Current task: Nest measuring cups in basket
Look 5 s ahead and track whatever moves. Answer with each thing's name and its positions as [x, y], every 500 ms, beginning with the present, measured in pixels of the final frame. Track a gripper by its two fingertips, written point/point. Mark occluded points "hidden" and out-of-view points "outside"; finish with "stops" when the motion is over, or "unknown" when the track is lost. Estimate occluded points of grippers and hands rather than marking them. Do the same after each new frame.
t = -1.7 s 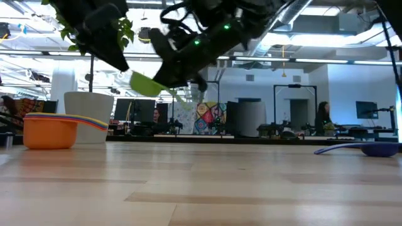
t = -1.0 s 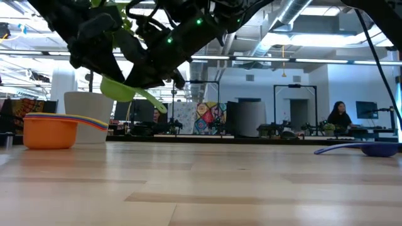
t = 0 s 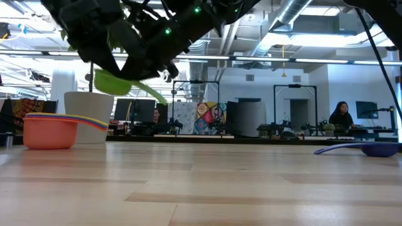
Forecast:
green measuring cup: [120, 85] [92, 84] [71, 83] [77, 85] [77, 88] [76, 92] [78, 93] [81, 94] [84, 95] stops
robot's left gripper: [106, 85]/[106, 85] [85, 46]/[85, 46] [75, 47]/[75, 47] [77, 47]/[77, 47] [79, 48]/[79, 48] [74, 70]/[74, 69] [72, 74]/[73, 71] [59, 80]/[63, 77] [66, 79]/[70, 77] [66, 77]/[71, 74] [76, 73]/[80, 70]
robot's right gripper: [116, 79]/[118, 79] [85, 65]/[86, 66] [72, 78]/[73, 79] [75, 76]/[76, 77] [82, 88]/[83, 89] [77, 88]/[78, 89] [80, 89]/[82, 90] [86, 89]/[88, 90] [89, 93]/[91, 94] stops

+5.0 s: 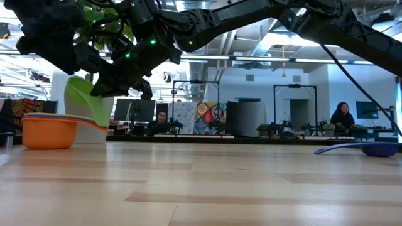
green measuring cup: [85, 97] [82, 100] [75, 103] [70, 105] [51, 107] [47, 115] stops
robot's left gripper: [76, 73]/[80, 70] [72, 84]/[76, 84] [75, 84]/[75, 84] [68, 85]/[68, 85] [51, 86]/[52, 86] [42, 95]/[43, 96] [37, 94]/[41, 95] [50, 78]/[50, 77] [13, 91]/[12, 91] [13, 92]/[13, 92] [8, 114]/[8, 114]
robot's right gripper: [91, 94]/[93, 95] [90, 95]/[92, 96] [84, 95]/[87, 96] [79, 95]/[82, 97] [72, 84]/[81, 89] [71, 86]/[88, 97] [72, 92]/[90, 102] [64, 85]/[81, 92] [109, 107]/[116, 105] [200, 159]/[200, 159] [191, 72]/[191, 73]

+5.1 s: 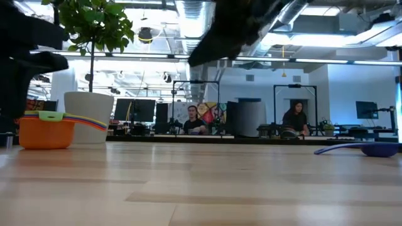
teal measuring cup: hidden hidden hidden hidden hidden hidden hidden hidden hidden [322, 121] [222, 105]
robot's left gripper: [16, 117]/[16, 117] [66, 122]/[66, 122] [88, 122]/[88, 122] [114, 92]/[114, 92] [128, 96]/[128, 96] [137, 87]/[137, 87] [141, 87]/[141, 87] [138, 90]/[138, 91] [139, 90]/[138, 90] [151, 76]/[151, 75] [162, 56]/[161, 51]
robot's right gripper: [191, 61]/[191, 62] [199, 69]/[199, 70] [198, 69]/[198, 70] [231, 95]/[231, 95] [294, 114]/[295, 114] [394, 110]/[395, 111] outside outside outside [300, 119]/[300, 119] [194, 93]/[195, 93]

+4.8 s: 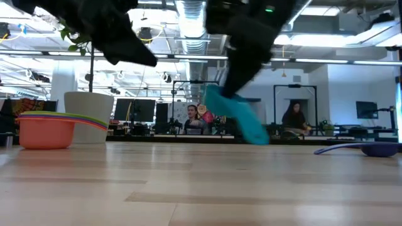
teal measuring cup: [234, 111] [203, 96] [171, 80] [164, 79] [162, 82] [158, 87] [84, 89] [66, 101] [47, 113] [43, 115] [46, 116]
robot's left gripper: [159, 63]/[159, 61] [162, 59]/[162, 52] [164, 65]/[166, 60] [164, 65]/[165, 63] [164, 67]/[165, 67] [161, 72]/[161, 72] [91, 86]/[91, 86] [53, 94]/[53, 94] [48, 101]/[49, 101] [31, 96]/[28, 91] outside
robot's right gripper: [223, 102]/[223, 102] [177, 78]/[178, 78] [169, 68]/[170, 68] [166, 64]/[167, 65] [163, 62]/[164, 62] [170, 63]/[175, 64] [174, 67]/[184, 68] [176, 70]/[185, 70] [174, 69]/[185, 70] [183, 74]/[193, 74] [190, 75]/[198, 75]

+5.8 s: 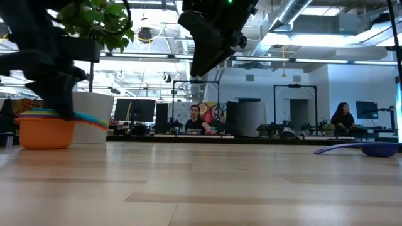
indigo measuring cup: [368, 149] [368, 149] [368, 149] [368, 149] [368, 149] [371, 148] [371, 145] [320, 154] [317, 155] [316, 155] [321, 155]
robot's left gripper: [71, 120]/[71, 120] [93, 118]/[93, 118] [112, 92]/[112, 92] [136, 75]/[136, 75] [142, 64]/[142, 61] [142, 86]/[142, 81] [145, 100]/[145, 97] [150, 92]/[151, 89] stops
robot's right gripper: [193, 77]/[200, 76] [194, 77]/[201, 77] [221, 99]/[226, 96] [293, 115]/[296, 114] [331, 120]/[335, 122] [369, 138]/[375, 135] outside [324, 113]/[328, 117] [369, 117]/[375, 122] [351, 156]/[356, 156] [258, 125]/[261, 129]

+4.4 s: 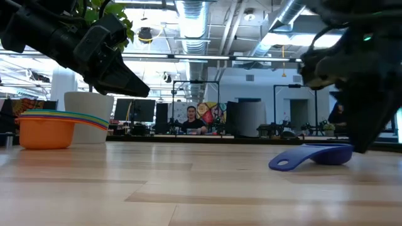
indigo measuring cup: [315, 155] [320, 155] [325, 156] [327, 156] [327, 156] [318, 153] [318, 153] [292, 136] [244, 104] [220, 89] [209, 81]
robot's left gripper: [149, 94]/[150, 91] [150, 93]/[151, 89] [153, 87]/[155, 82] [152, 89]/[154, 85] [152, 89]/[153, 86] [150, 93]/[151, 90] [149, 93]/[151, 90] [150, 93]/[152, 89] [160, 69]/[162, 62] [189, 57]/[191, 49] [199, 72]/[200, 64]
robot's right gripper: [362, 153]/[367, 154] [258, 129]/[262, 132] [314, 126]/[318, 129] [349, 119]/[359, 135] [316, 129]/[332, 141] [323, 163]/[334, 168] [334, 166]/[334, 164] [323, 162]/[322, 160] [240, 107]/[243, 107] [221, 94]/[224, 94] [215, 90]/[218, 90]

